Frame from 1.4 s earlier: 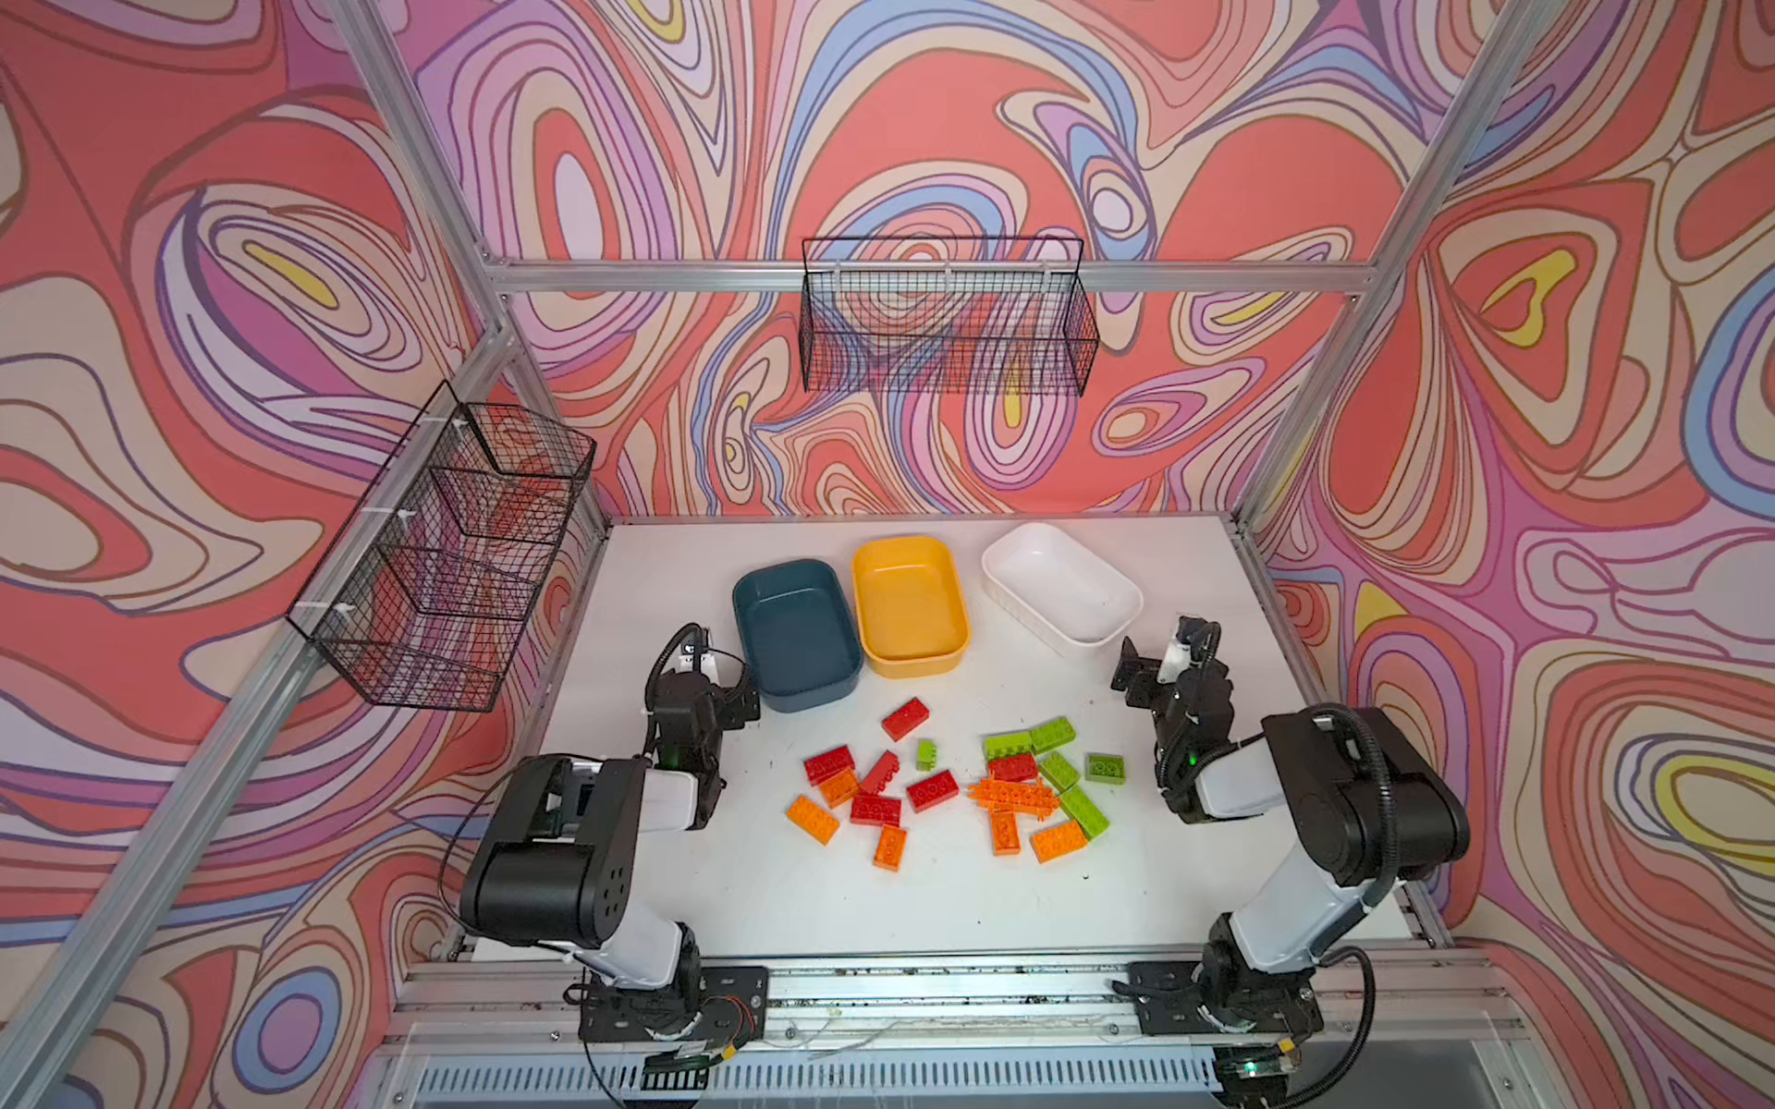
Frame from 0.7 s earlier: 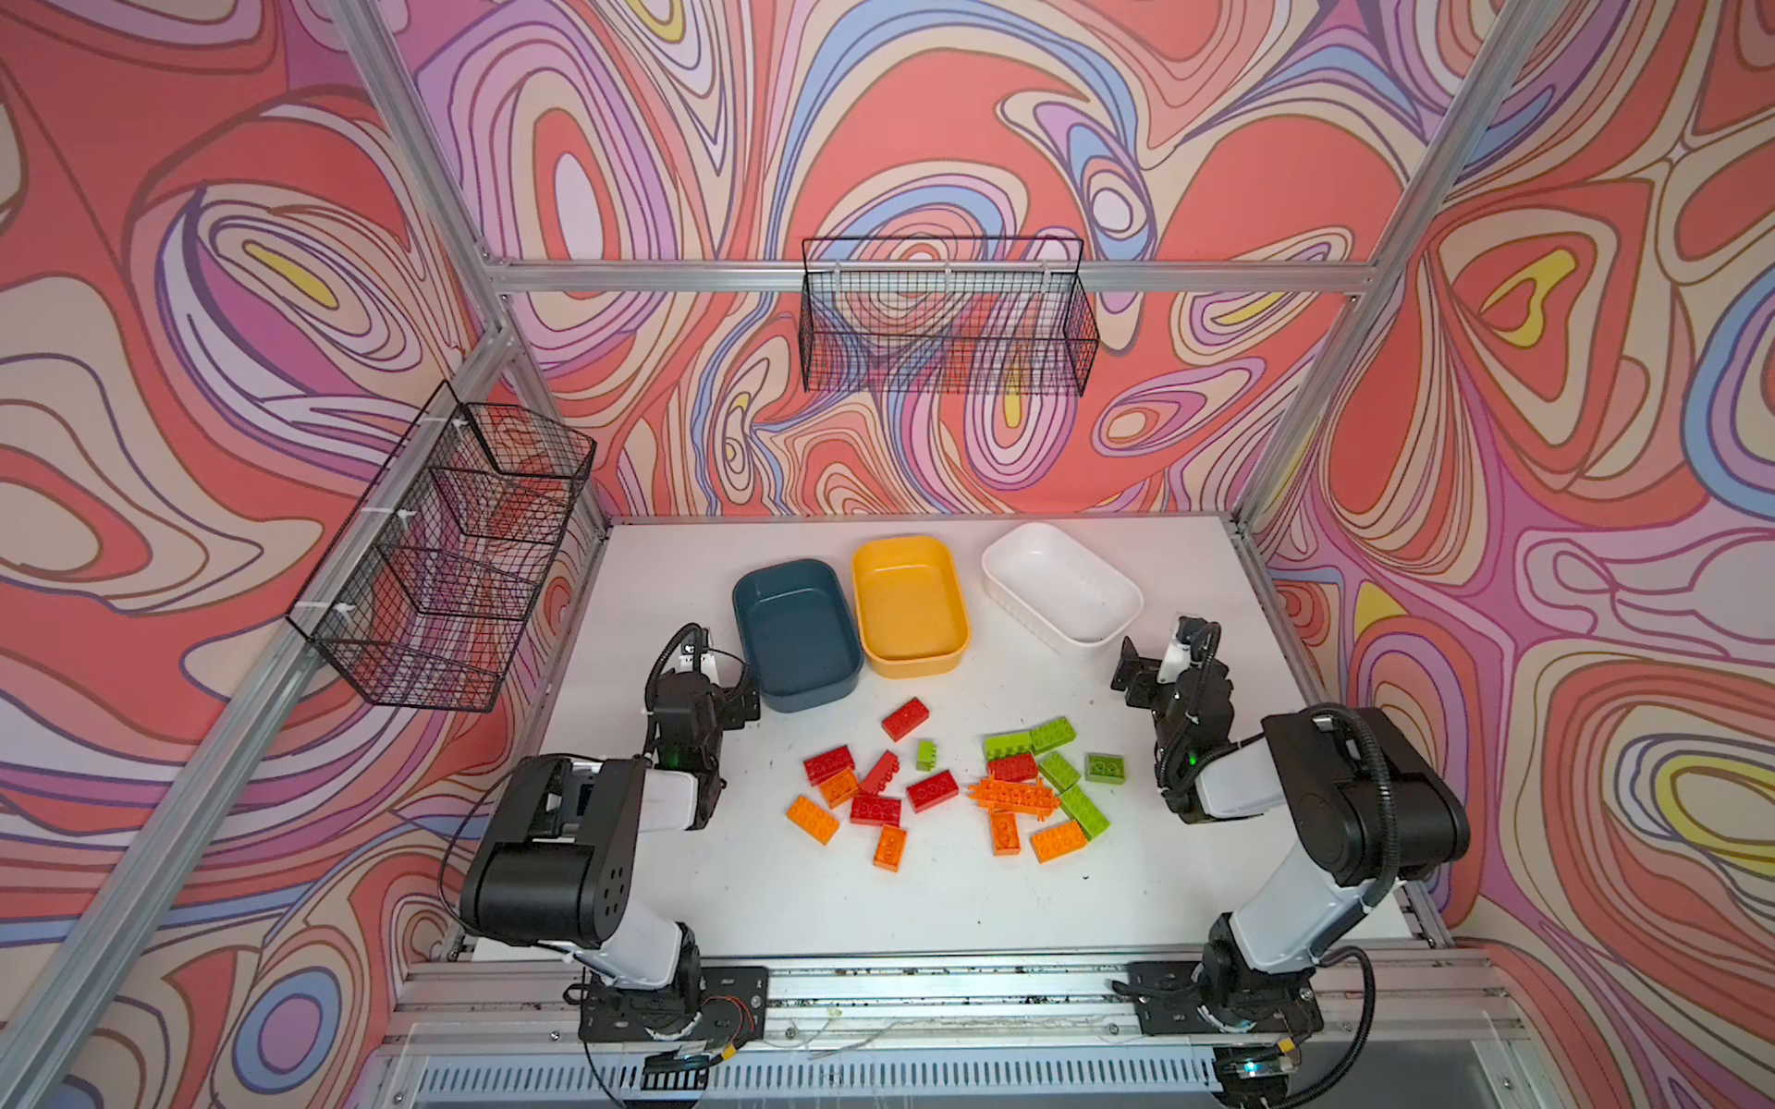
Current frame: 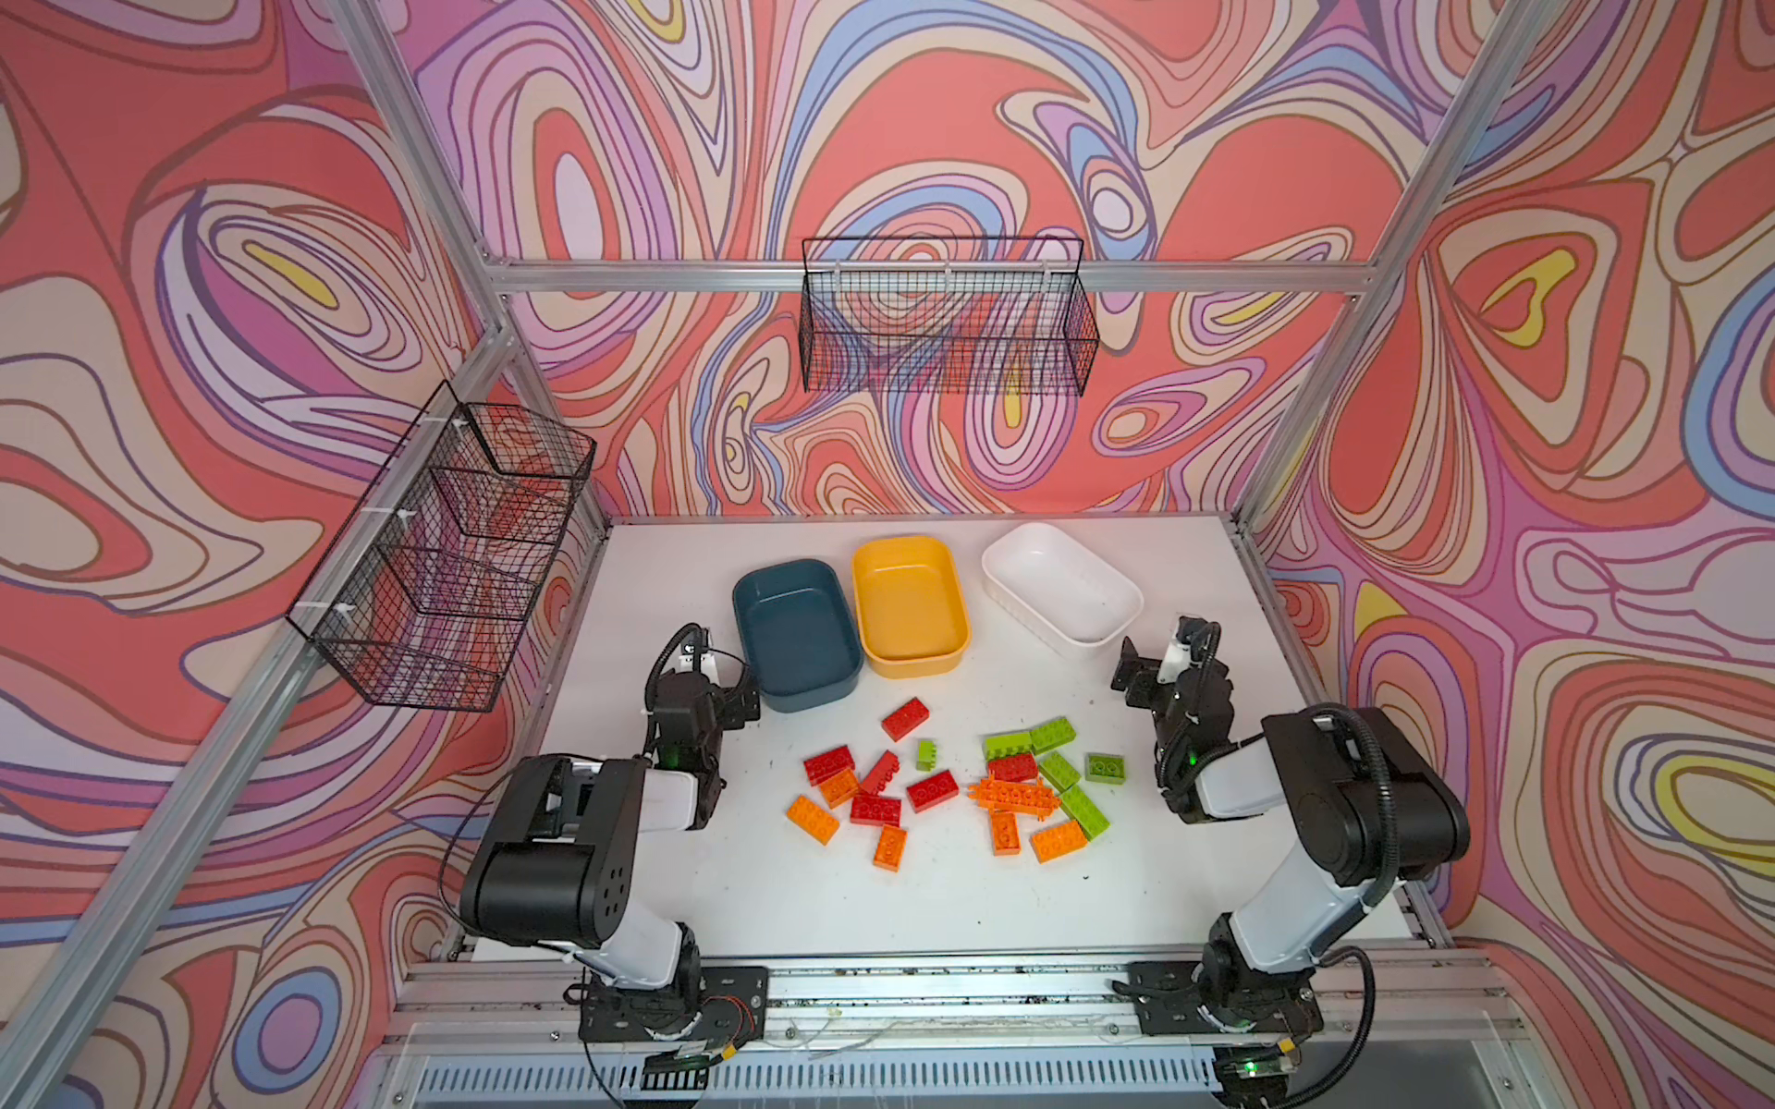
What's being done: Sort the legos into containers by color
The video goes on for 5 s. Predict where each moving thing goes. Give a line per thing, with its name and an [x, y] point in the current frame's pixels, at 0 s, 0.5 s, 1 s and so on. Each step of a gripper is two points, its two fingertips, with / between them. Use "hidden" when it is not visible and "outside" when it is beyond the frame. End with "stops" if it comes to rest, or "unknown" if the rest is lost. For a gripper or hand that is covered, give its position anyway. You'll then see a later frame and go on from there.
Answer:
white bin: [1059, 585] [1059, 585] [1059, 585] [1059, 585] [1059, 585] [1059, 585] [1059, 585] [1058, 587] [1055, 589] [1025, 613] [1003, 627]
green lego brick: [1051, 732] [1051, 732] [1051, 732] [1051, 732] hidden hidden hidden hidden hidden [1007, 646] [993, 650]
left gripper: [674, 693]/[752, 696] [738, 711]/[802, 724] [802, 729]/[852, 751] [840, 740]/[882, 768] stops
right gripper: [1120, 665]/[1193, 665] [1089, 691]/[1139, 675] [1059, 717]/[1086, 685] [1037, 738]/[1051, 698] [1027, 753]/[1039, 717] [1022, 754]/[1032, 725] [1029, 723]/[1038, 699] [1042, 660]/[1054, 638] [1051, 608]/[1065, 589] [991, 632]/[1005, 600] [1001, 650]/[1013, 610]

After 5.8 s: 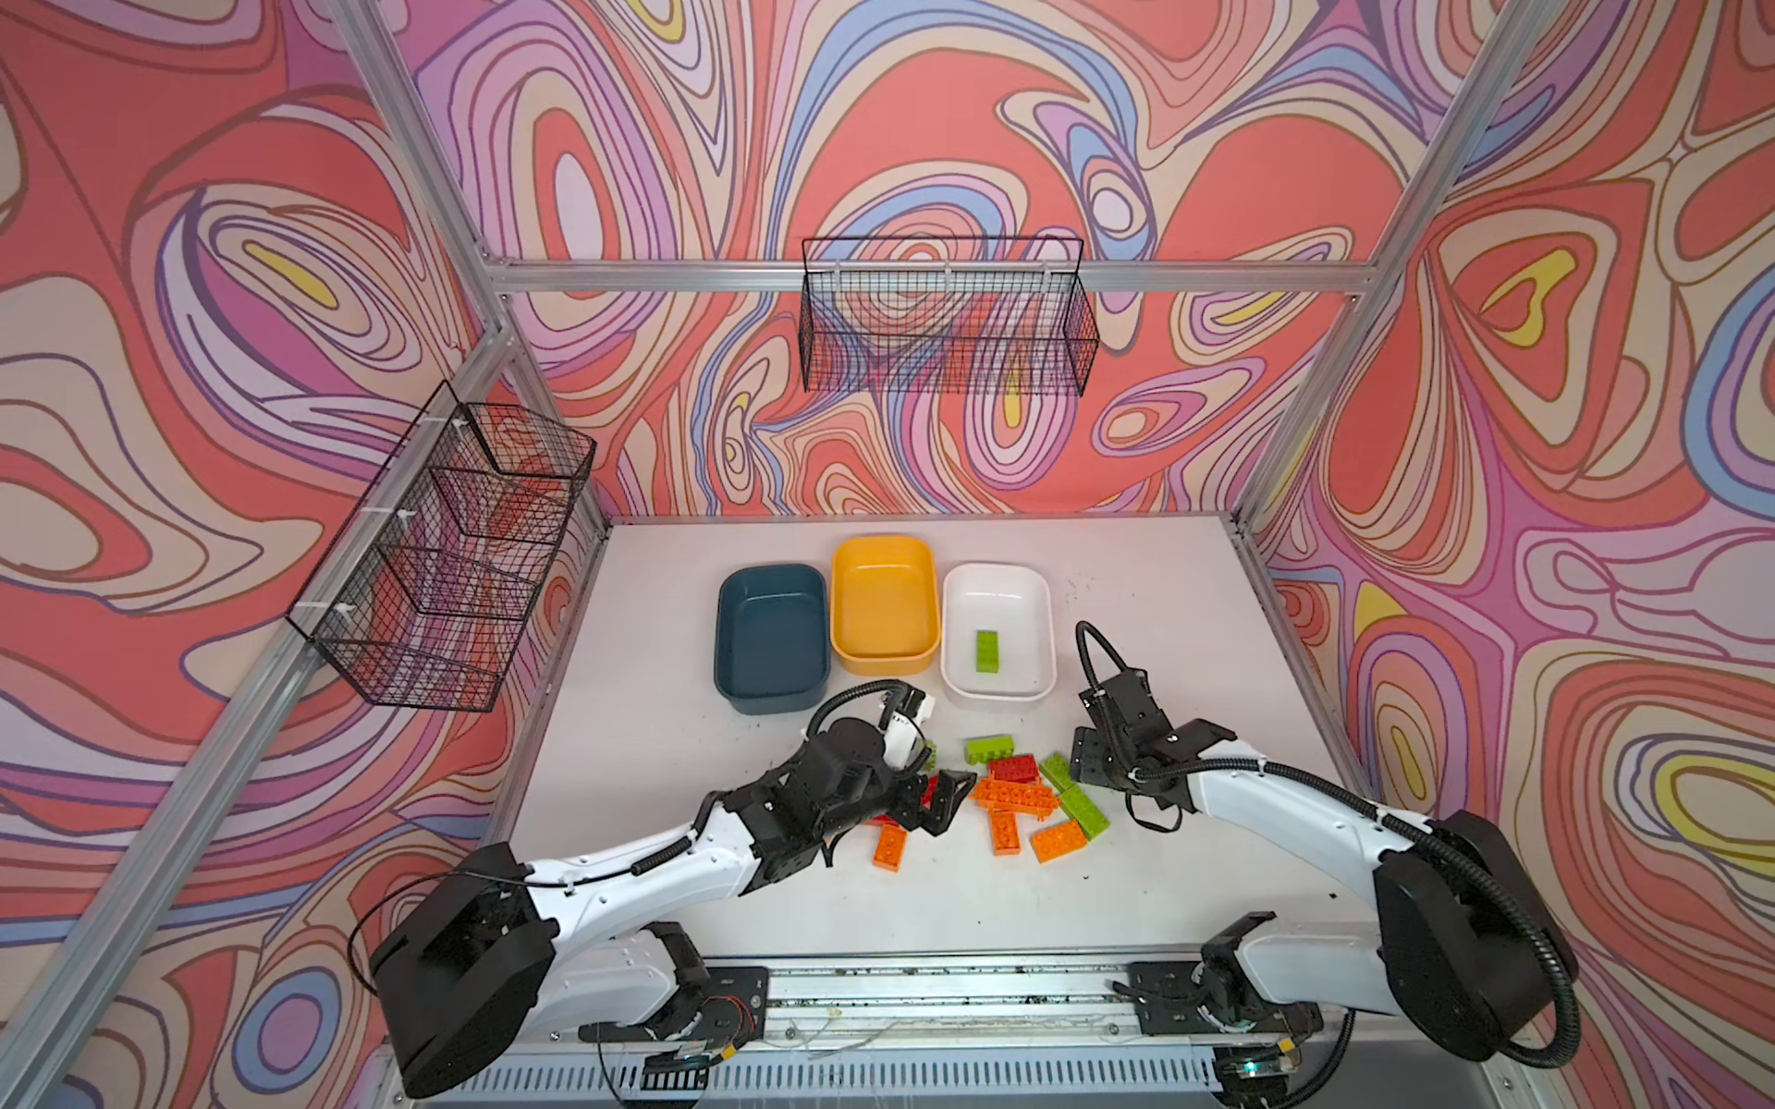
left gripper: [924, 768]/[960, 807] [912, 770]/[951, 808] [889, 774]/[926, 808] [866, 775]/[904, 806] [862, 776]/[903, 806] [881, 783]/[919, 816] [892, 793]/[928, 826] [888, 793]/[924, 826] [885, 793]/[921, 826] [871, 790]/[907, 823] [860, 786]/[896, 819]
right gripper: [1079, 779]/[1090, 743] [1079, 757]/[1090, 735] [1043, 690]/[1054, 668] [989, 630]/[1001, 603] [1002, 669]/[1015, 631] [1049, 754]/[1062, 711] [1050, 787]/[1064, 750] [1051, 785]/[1063, 757] [1048, 739]/[1059, 715] [1013, 669]/[1026, 647] [1000, 653]/[1013, 621]

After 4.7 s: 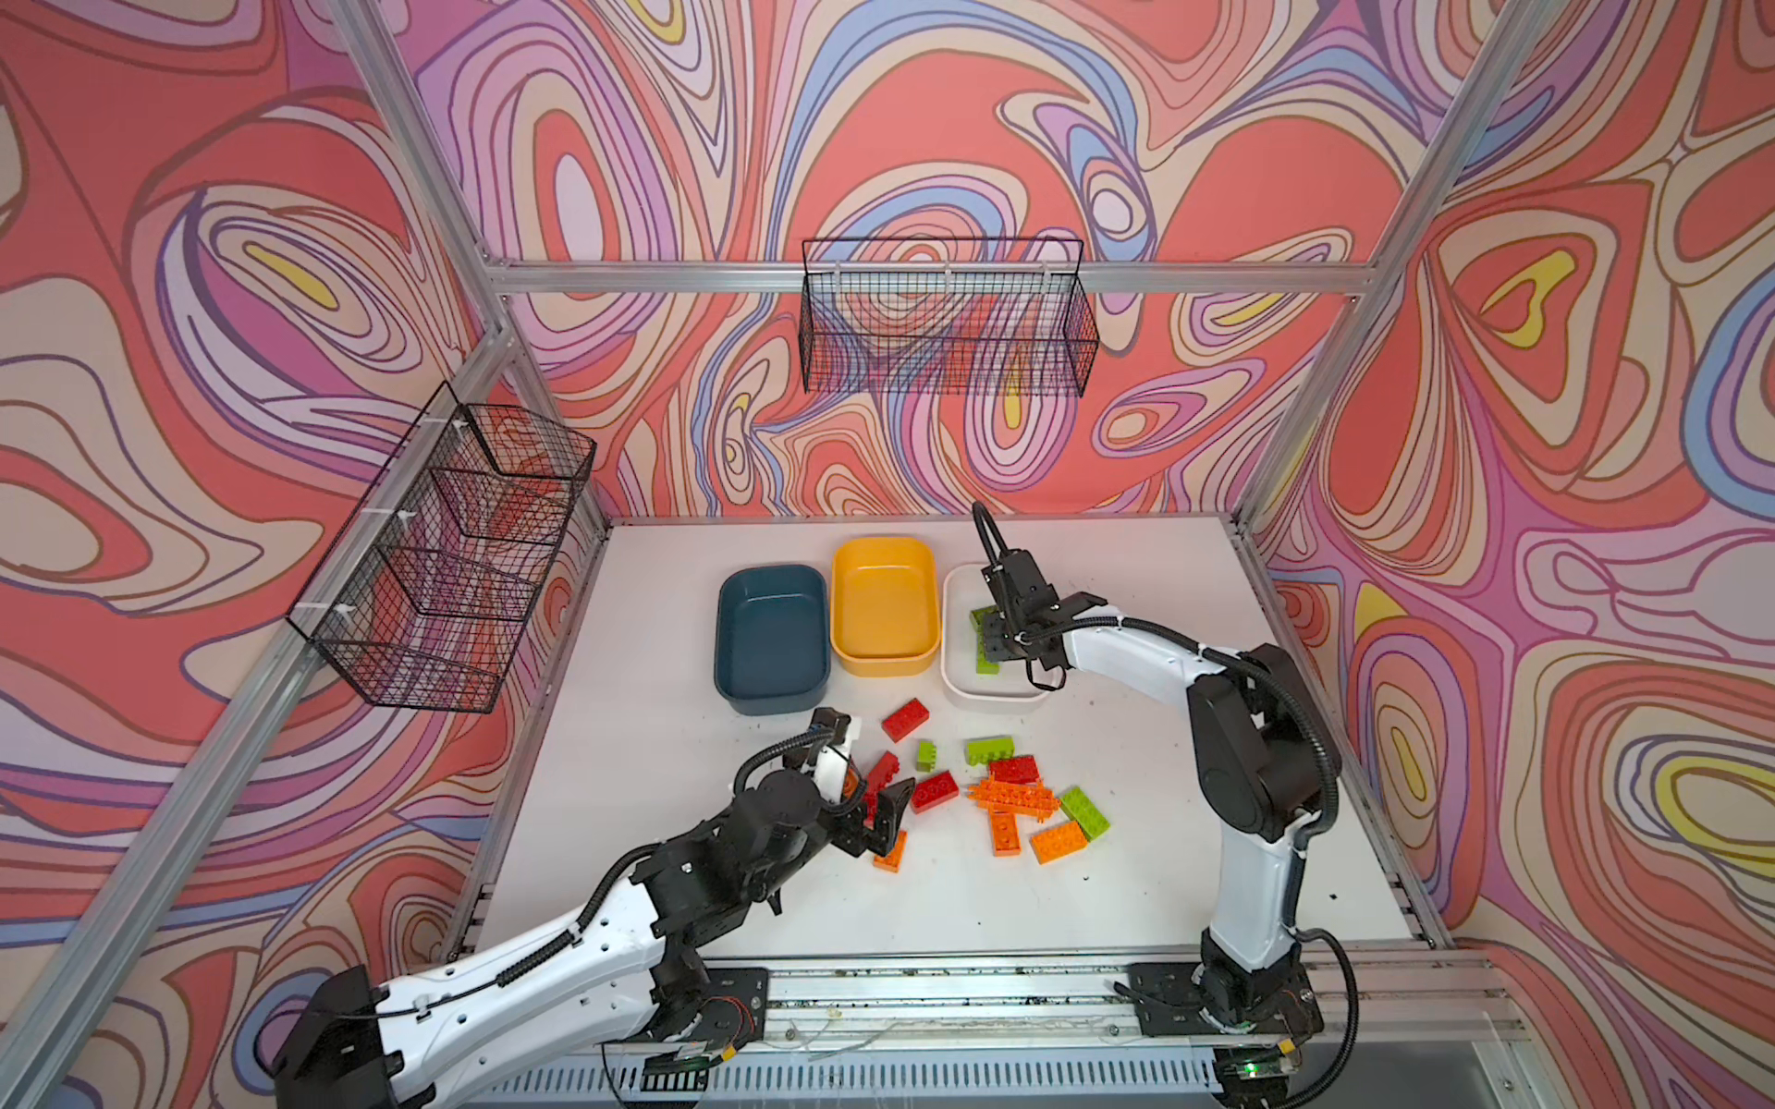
green lego brick: [987, 749] [987, 749] [987, 749] [987, 749] hidden hidden hidden hidden hidden [990, 624] [990, 624]
left gripper: [862, 787]/[899, 821] [858, 785]/[894, 818] [868, 787]/[904, 821] [865, 787]/[901, 821] [854, 798]/[890, 832] [851, 798]/[887, 835] [851, 800]/[887, 837] [851, 801]/[887, 836] [845, 804]/[882, 837] [832, 809]/[870, 842] [808, 817]/[853, 847]
right gripper: [993, 652]/[1007, 629] [1005, 654]/[1016, 615] [1009, 755]/[1018, 709] [987, 771]/[996, 729] [968, 765]/[973, 732] [960, 762]/[968, 735] [962, 756]/[970, 729] [970, 689]/[981, 662] [963, 666]/[975, 633] [935, 739]/[941, 695] [922, 762]/[926, 725]

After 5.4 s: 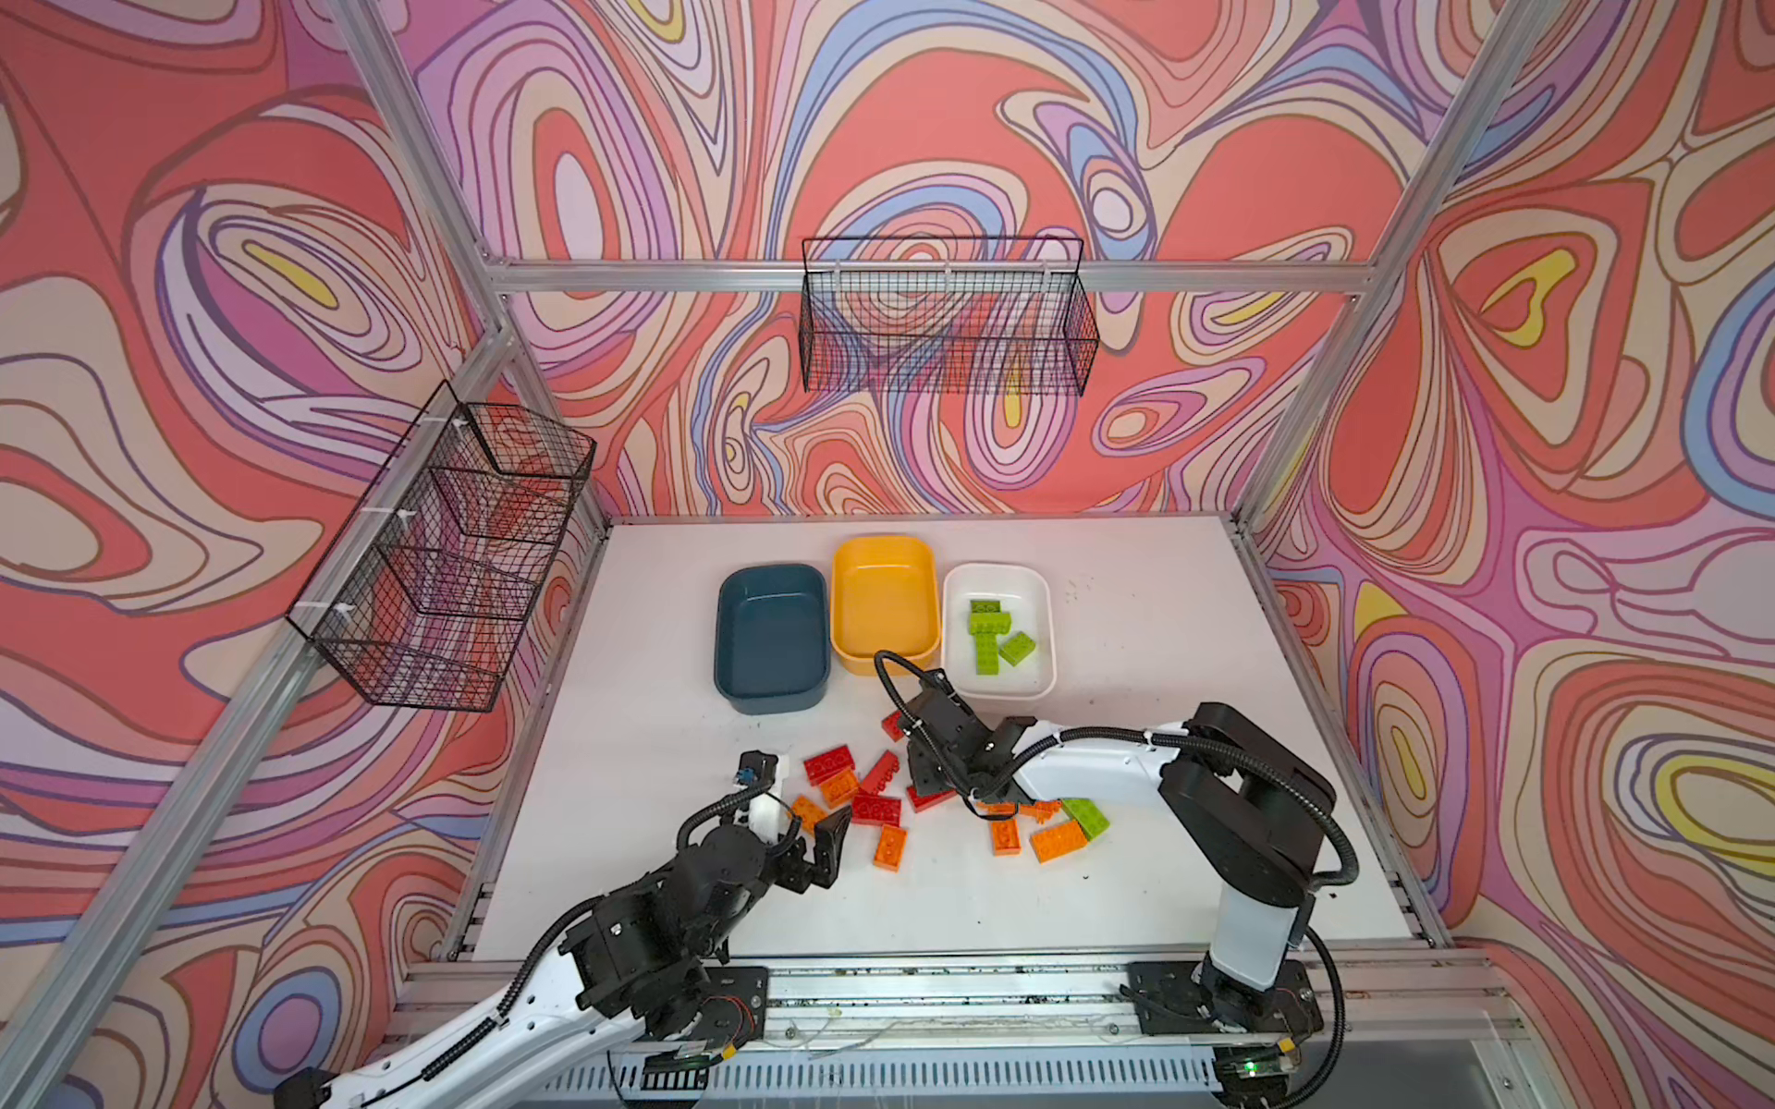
left gripper: [788, 823]/[838, 851] [800, 820]/[847, 849] [817, 815]/[858, 845] [836, 806]/[876, 840] [864, 800]/[900, 835] [878, 798]/[913, 835] [874, 798]/[908, 835] [869, 798]/[901, 836] stops
right gripper: [915, 771]/[918, 743] [927, 723]/[935, 699] [955, 655]/[966, 632] [974, 645]/[987, 613] [1022, 711]/[1032, 667] [1057, 799]/[1068, 755] [1062, 823]/[1076, 788] [1073, 825]/[1086, 798] [1077, 828]/[1088, 803] [1066, 802]/[1077, 777] [1049, 758]/[1060, 733]

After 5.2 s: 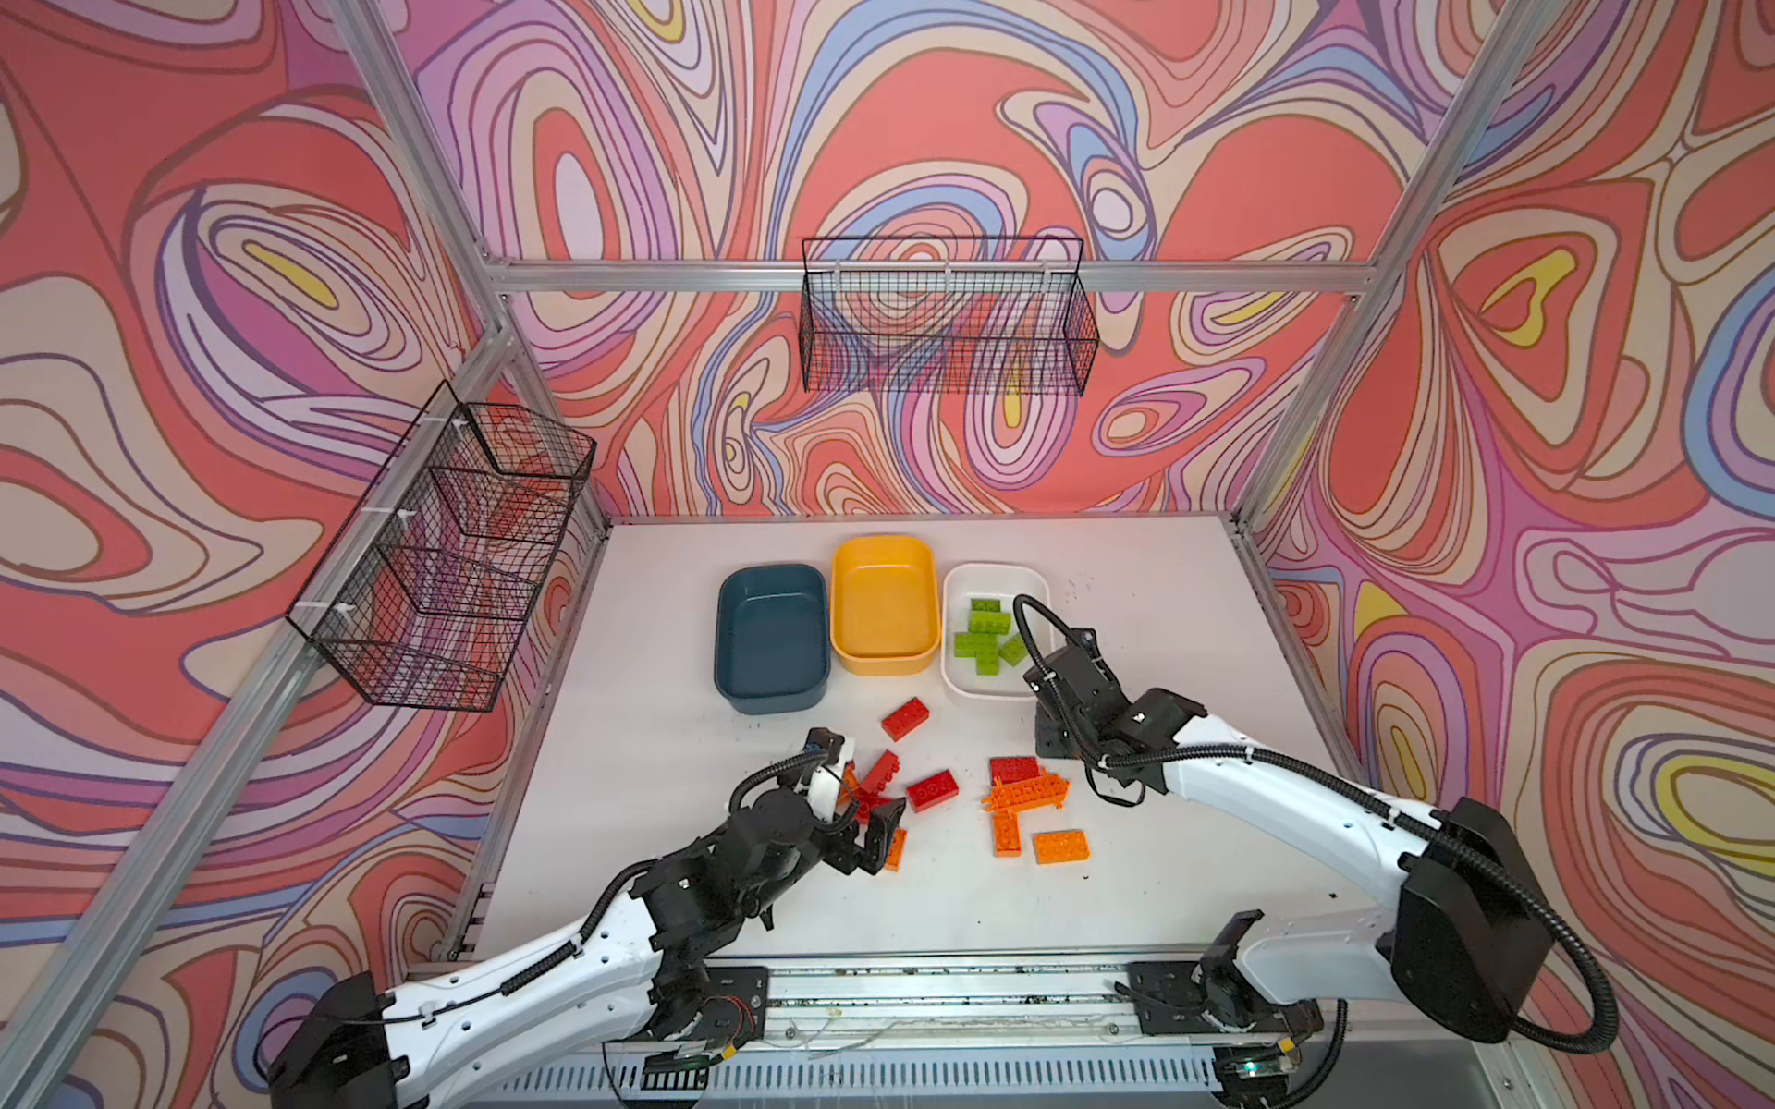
long orange lego piece: [1026, 793] [1026, 793] [1026, 793] [1026, 793] [1026, 793] [1025, 787] [1020, 773] [1008, 745] hidden [901, 621] [903, 623]
left gripper: [854, 804]/[887, 843] [864, 799]/[897, 836] [920, 786]/[948, 829] [1018, 784]/[1032, 830] [1023, 777]/[1034, 819] [1022, 782]/[1031, 807] [1015, 767]/[1026, 792] [1005, 739]/[1018, 764] [922, 645]/[945, 659] [876, 598]/[907, 609] [866, 603]/[901, 626]
right gripper: [1043, 743]/[1054, 718] [998, 656]/[1012, 631] [1019, 670]/[1028, 624] [1086, 727]/[1096, 680] [1095, 729]/[1103, 682] [1097, 729]/[1106, 682] [1102, 729]/[1110, 682] [1104, 729]/[1112, 682] [1095, 725]/[1104, 678] [1087, 742]/[1097, 695] [1072, 787]/[1085, 740]

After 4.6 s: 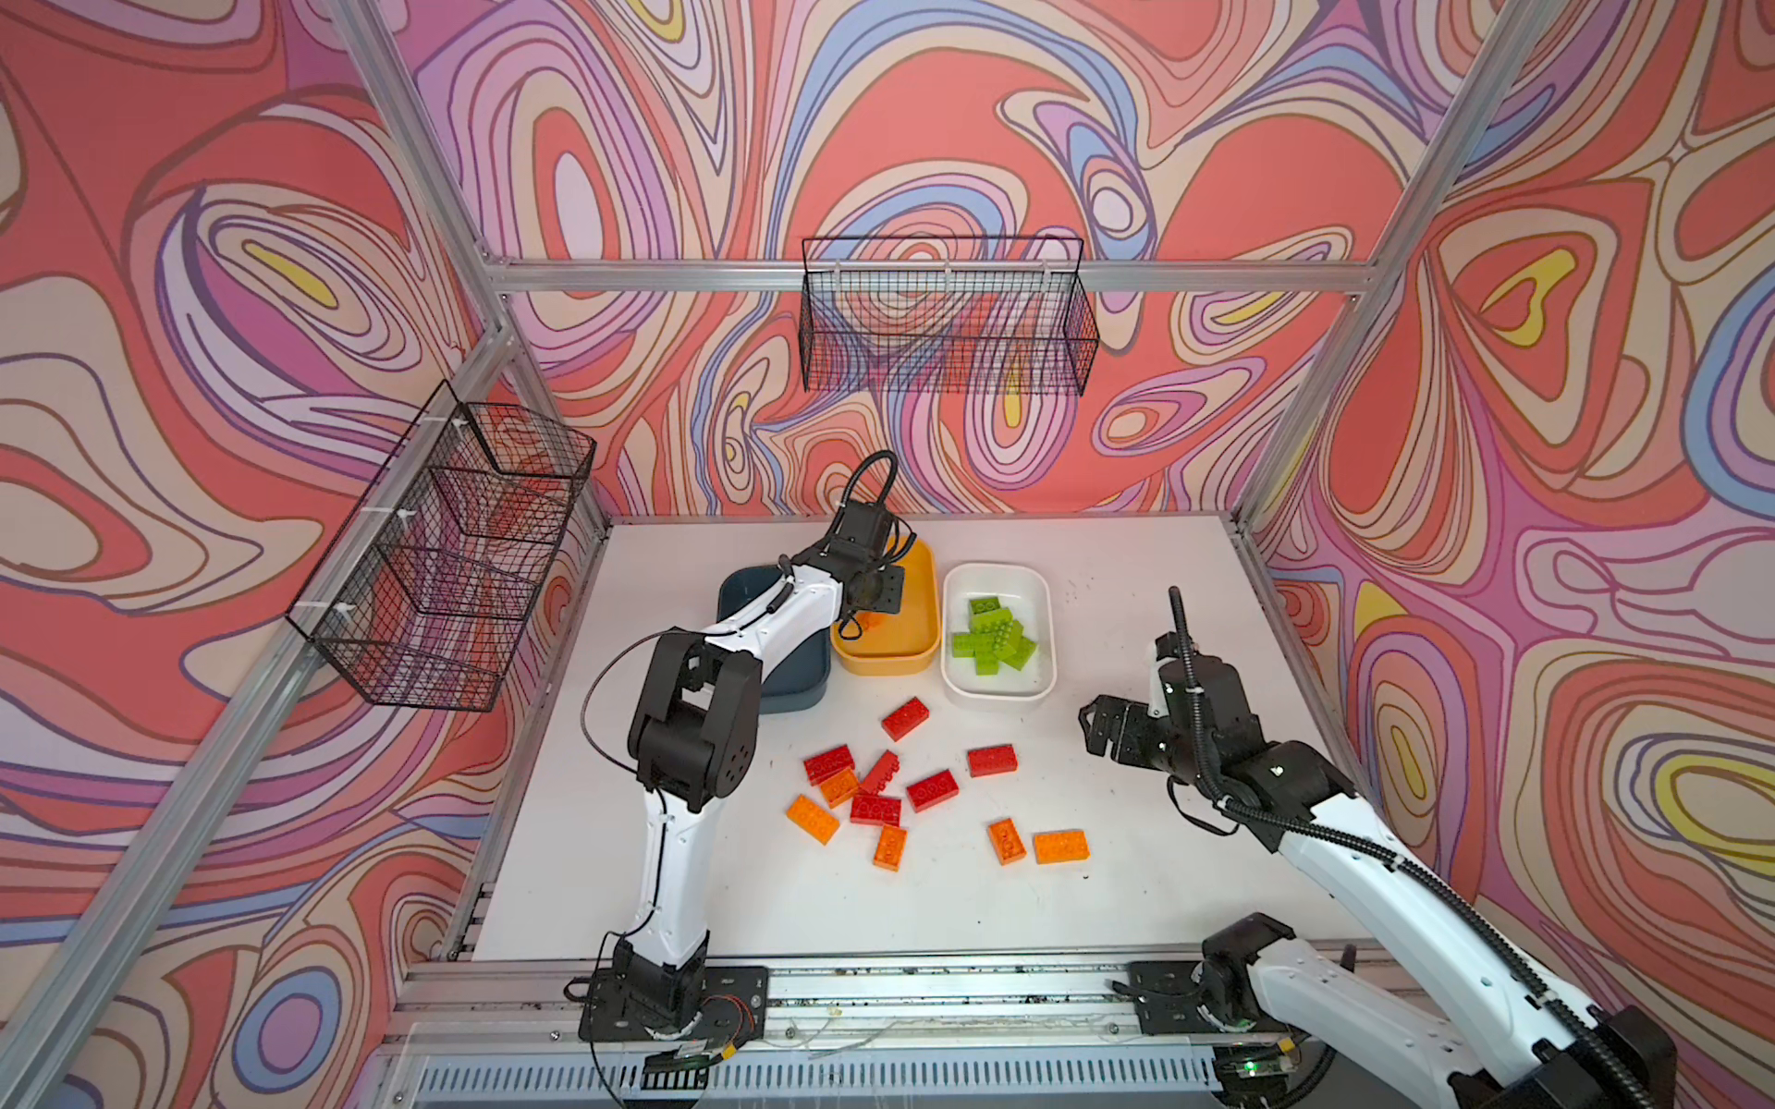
orange lego brick: [1059, 846] [1059, 846] hidden hidden hidden hidden hidden [860, 593] stops
left gripper: [868, 591]/[901, 602] [865, 607]/[901, 635] [845, 728]/[883, 761] [831, 742]/[869, 779] [819, 758]/[856, 793] [806, 782]/[842, 815] [802, 796]/[838, 829] [854, 835]/[874, 879] [898, 830]/[908, 871] stops
right gripper: [1084, 749]/[1096, 701] [1068, 801]/[1082, 754] [1038, 854]/[1046, 809] [1044, 856]/[1052, 827] [1002, 791]/[1011, 765] [914, 679]/[924, 651] [857, 624]/[868, 588] [946, 665]/[946, 615] [1007, 710]/[1005, 660] [1032, 721]/[1030, 671] [1034, 721]/[1032, 671]

